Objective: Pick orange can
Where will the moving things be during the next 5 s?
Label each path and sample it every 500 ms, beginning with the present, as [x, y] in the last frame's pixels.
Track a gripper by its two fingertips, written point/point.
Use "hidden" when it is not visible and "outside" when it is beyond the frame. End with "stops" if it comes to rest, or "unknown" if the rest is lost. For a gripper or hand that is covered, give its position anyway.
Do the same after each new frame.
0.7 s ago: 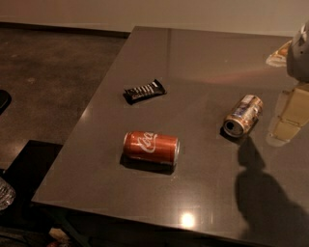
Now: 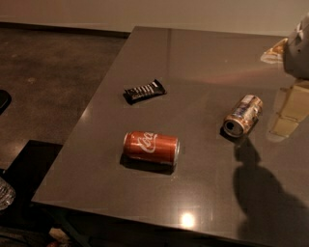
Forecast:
orange can: [243, 116] [243, 116] [243, 116] [243, 116] [243, 116] [243, 116] [243, 116] [243, 115] [241, 109] [236, 97] [228, 79]
robot gripper: [261, 59]/[272, 140] [251, 62]/[276, 136] [240, 65]/[279, 131] [228, 76]/[278, 135] [216, 90]/[275, 141] [213, 94]/[276, 139] [216, 102]/[267, 136] [223, 112]/[257, 130] [224, 109]/[252, 124] [219, 96]/[248, 112] [213, 76]/[240, 95]

